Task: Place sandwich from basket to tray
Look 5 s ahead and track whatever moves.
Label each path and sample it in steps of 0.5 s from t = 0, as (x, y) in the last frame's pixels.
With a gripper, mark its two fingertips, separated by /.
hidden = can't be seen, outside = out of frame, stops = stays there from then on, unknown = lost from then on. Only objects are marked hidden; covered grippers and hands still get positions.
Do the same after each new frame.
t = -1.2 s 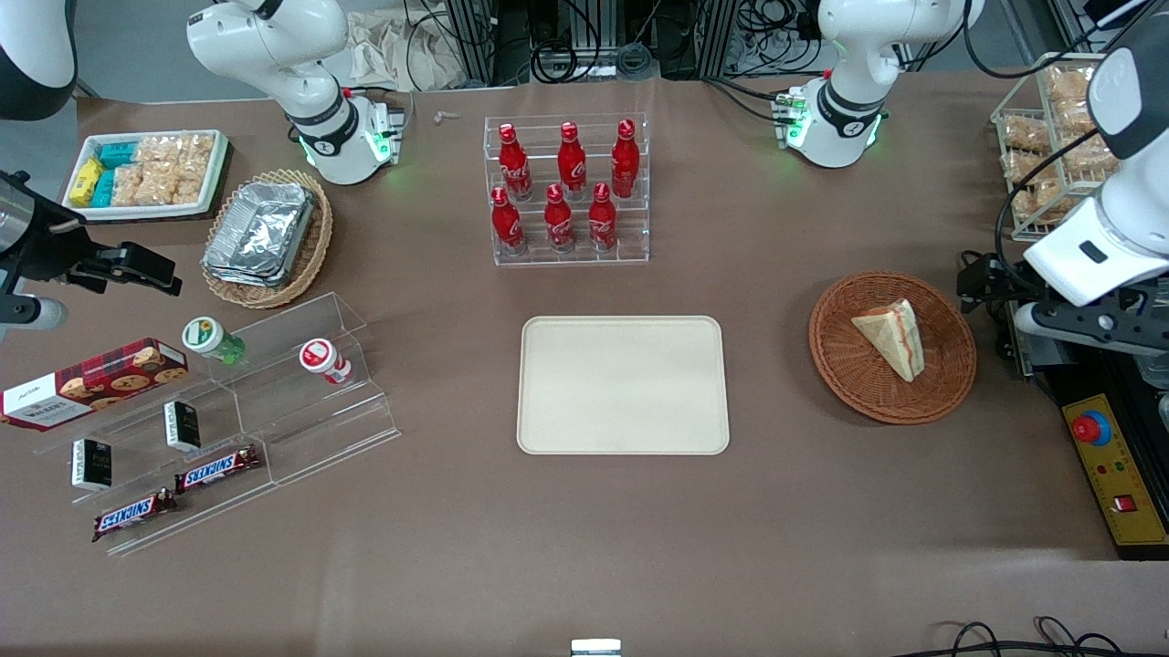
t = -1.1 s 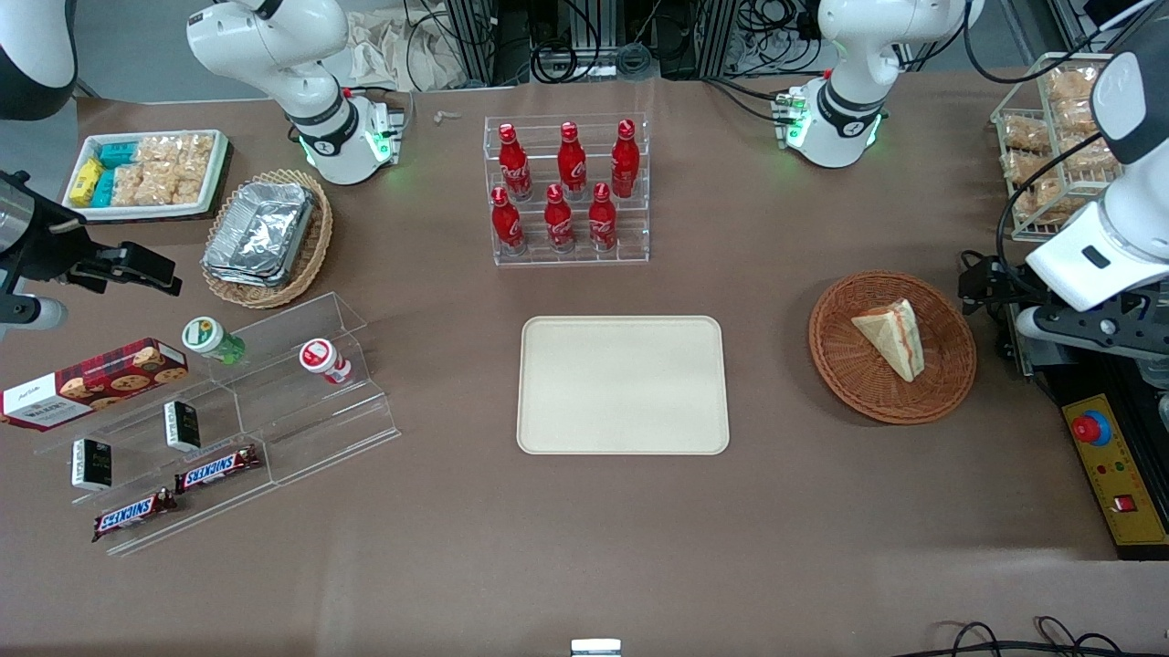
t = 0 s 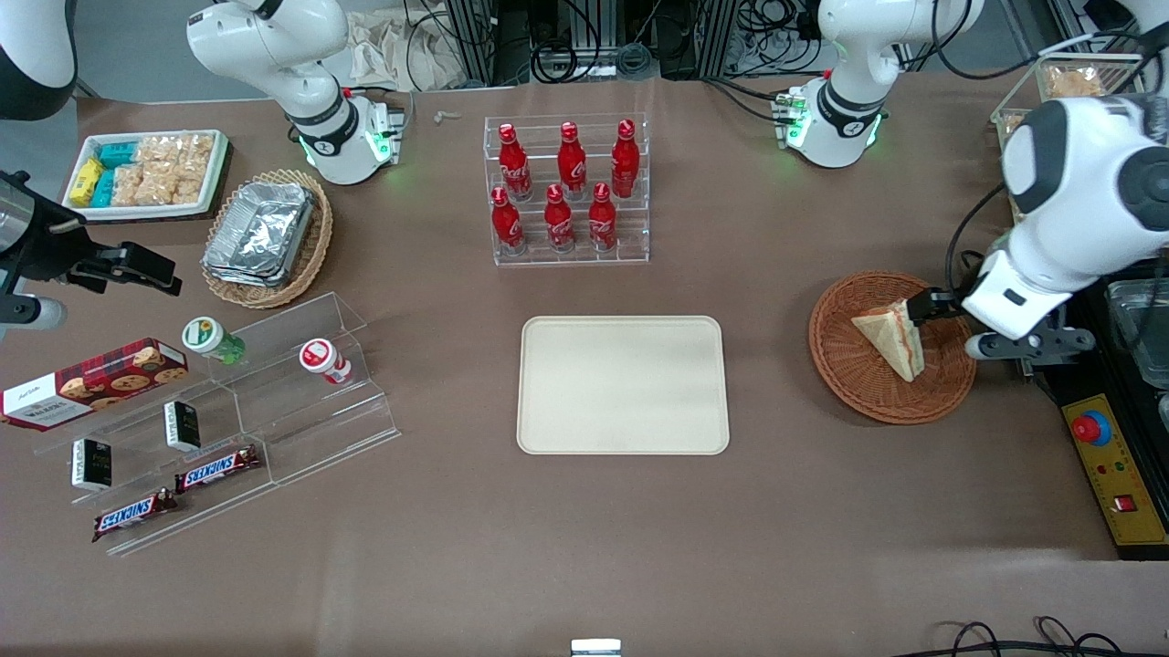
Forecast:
triangular sandwich: (891, 336) (891, 336) (891, 336) (891, 336) (891, 336) (901, 337) (927, 324) (883, 299) (807, 294) hidden hidden
gripper: (918, 321)/(980, 317) (895, 323)/(946, 307) (881, 340)/(924, 317) (877, 341)/(916, 318) (878, 345)/(914, 322) (894, 351)/(909, 339) (931, 332)/(940, 325) (886, 302)/(899, 298) (757, 301)/(769, 299) (698, 329)/(709, 328) (695, 353)/(706, 352)

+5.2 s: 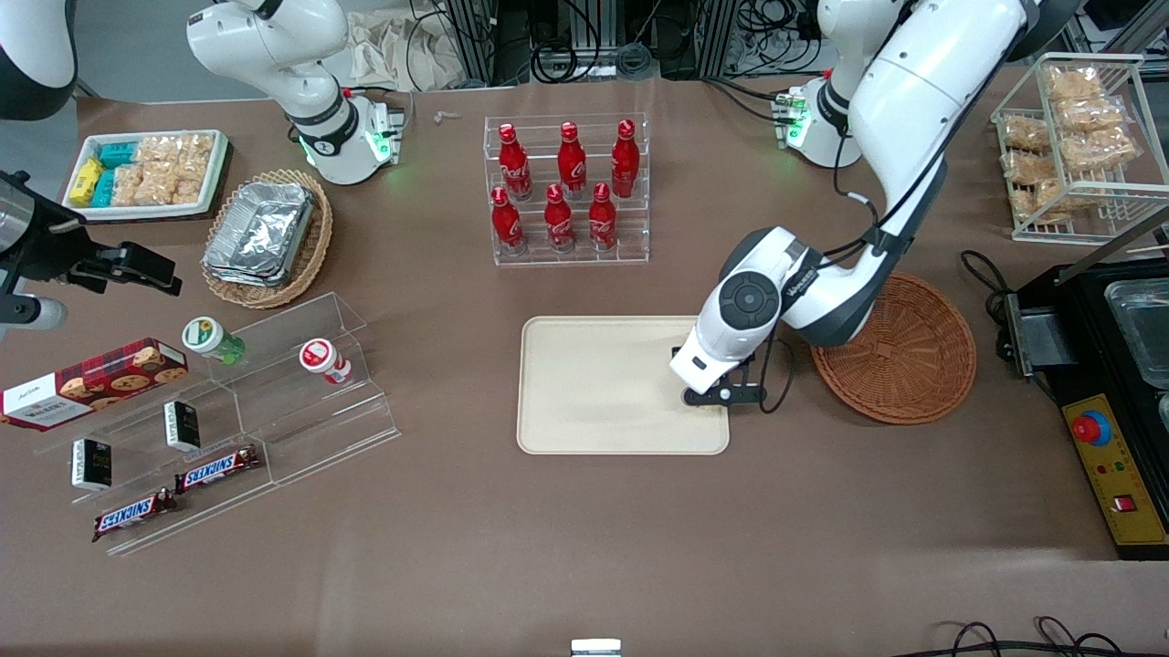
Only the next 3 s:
gripper: (700, 365)/(711, 365) (703, 384)/(713, 383) (691, 389)/(728, 386) (696, 395)/(745, 386) (761, 379)/(818, 367) (879, 355)/(943, 346) (940, 318)/(1008, 316)

